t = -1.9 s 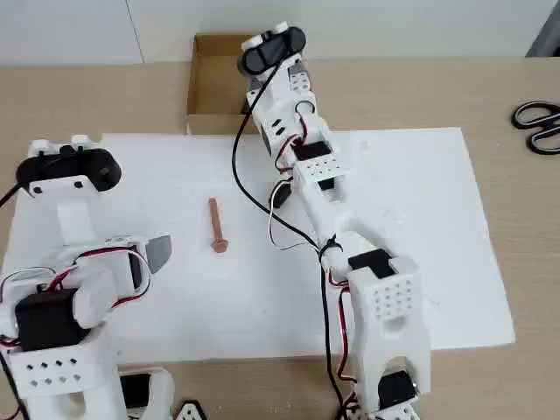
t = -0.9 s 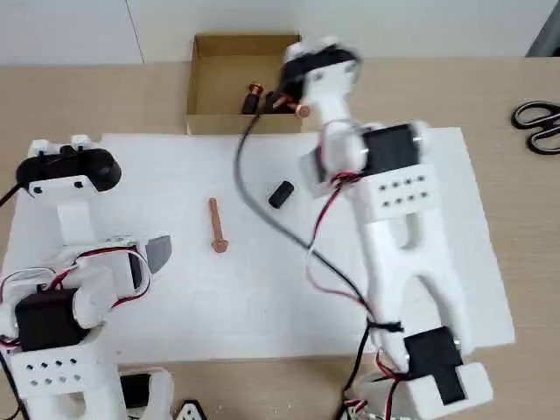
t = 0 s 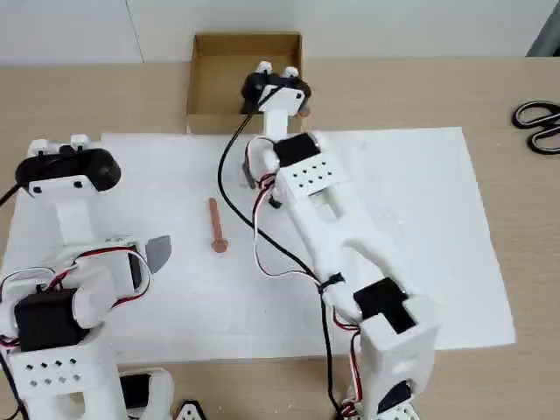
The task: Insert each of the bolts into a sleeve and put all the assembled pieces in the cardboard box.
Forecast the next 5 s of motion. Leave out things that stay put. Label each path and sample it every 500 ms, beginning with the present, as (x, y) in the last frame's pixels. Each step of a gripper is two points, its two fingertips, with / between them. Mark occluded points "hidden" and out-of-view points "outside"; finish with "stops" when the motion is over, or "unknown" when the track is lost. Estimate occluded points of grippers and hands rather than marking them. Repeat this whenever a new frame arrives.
black sleeve: (281, 194) (279, 194) (279, 193) (303, 188) (333, 207) (338, 226) (338, 226) (359, 216) (371, 218) stops
left gripper: (109, 241)/(169, 237) (111, 243)/(170, 239) (112, 244)/(171, 241) (112, 244)/(171, 241) (112, 244)/(171, 241) (112, 244)/(171, 241) (112, 244)/(171, 241) (110, 239)/(169, 237) (140, 217)/(186, 219) (182, 225)/(216, 225) (195, 238)/(222, 238)
right gripper: (249, 182)/(289, 175) (254, 187)/(290, 179) (263, 190)/(291, 183) (292, 185)/(312, 181) (323, 201)/(343, 198) (327, 221)/(347, 218) (327, 222)/(347, 219) (349, 214)/(368, 210) (361, 216)/(381, 213) stops

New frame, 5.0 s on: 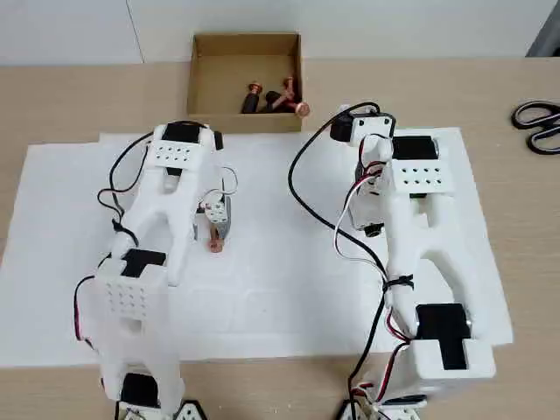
copper bolt: (214, 226) (202, 205) (196, 136) (193, 175) (191, 208) (190, 214) (190, 214) (190, 214) (190, 214) (186, 214) (183, 232)
thin white paper sheet: (227, 245) (218, 244) stops
large white paper mat: (247, 246) (236, 247) stops
left gripper: (195, 238)/(222, 238) (196, 213)/(208, 213) (187, 142)/(201, 153) (180, 176)/(187, 188) (174, 200)/(175, 214) (163, 180)/(169, 198) (138, 172)/(170, 172) (146, 201)/(187, 180) (167, 231)/(201, 198) (165, 237)/(191, 207) (165, 235)/(178, 221)

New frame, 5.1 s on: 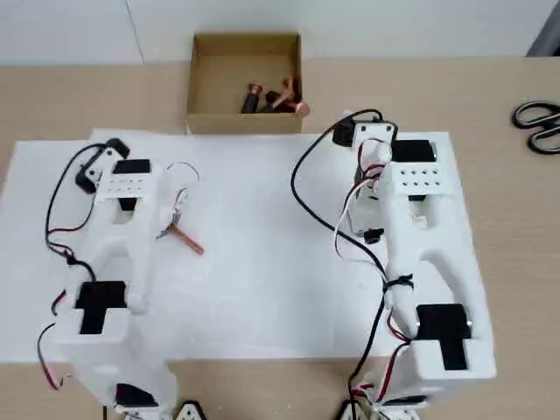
copper bolt: (182, 236) (179, 218) (207, 186) (200, 160) (223, 166) (246, 172) (270, 178) (274, 187) (278, 196) (283, 208) (283, 220)
black sleeve: (372, 229) (372, 229) (339, 194) (338, 224) (325, 228) (311, 232) (298, 236) (296, 240) (293, 243) stops
left gripper: (165, 234)/(176, 224) (169, 203)/(183, 200) (196, 156)/(212, 156) (191, 137)/(210, 135) (212, 143)/(232, 141) (234, 149)/(254, 146) (255, 155)/(277, 152) (261, 164)/(280, 162) (266, 174)/(284, 171) (272, 186)/(291, 184) (271, 201)/(290, 200)
right gripper: (362, 228)/(382, 224) (362, 228)/(382, 224) (326, 200)/(349, 191) (322, 220)/(348, 210) (311, 227)/(335, 217) (299, 233)/(321, 225) (288, 240)/(308, 232) (285, 244)/(305, 236) (282, 249)/(302, 240) stops

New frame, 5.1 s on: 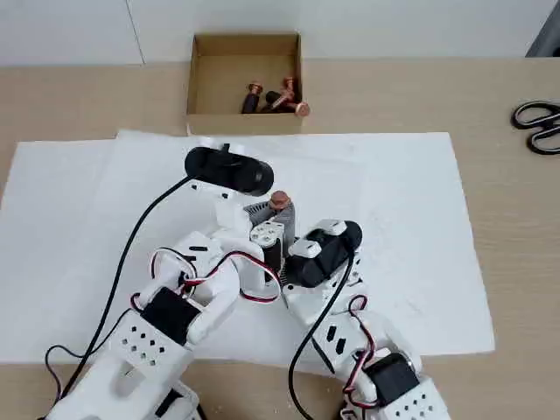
copper bolt: (283, 222) (283, 235) (284, 242) (289, 247) (304, 226) (326, 152) hidden hidden (231, 101) (240, 97) (242, 97)
black sleeve: (290, 248) (288, 249) (288, 249) (291, 249) (304, 227) (326, 156) hidden hidden (232, 99) (237, 100) (239, 100)
left gripper: (270, 204)/(290, 203) (270, 218)/(290, 218) (266, 218)/(296, 222) (240, 210)/(289, 216) (149, 216)/(204, 214) (113, 245)/(175, 242) (116, 247)/(160, 244) stops
right gripper: (281, 251)/(300, 242) (279, 252)/(298, 243) (279, 252)/(299, 243) (282, 249)/(303, 241) (293, 225)/(314, 217) (302, 143)/(325, 135) (246, 81)/(266, 73) (231, 88)/(255, 77) (238, 66)/(278, 49) (287, 27)/(323, 21) (424, 127)/(441, 129)

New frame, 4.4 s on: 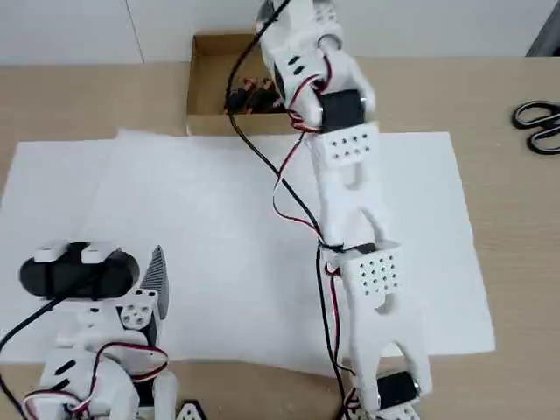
left gripper: (119, 249)/(158, 245) (119, 249)/(159, 246) (119, 250)/(159, 247) (119, 251)/(159, 249) (121, 252)/(160, 250) (120, 244)/(159, 241) (156, 241)/(176, 240) (172, 257)/(182, 256) stops
right gripper: (260, 7)/(299, 0) (396, 107)/(418, 107) (533, 207)/(536, 215) (519, 220)/(541, 227) (401, 217)/(457, 213) (378, 241)/(423, 236) (372, 256)/(414, 255) stops

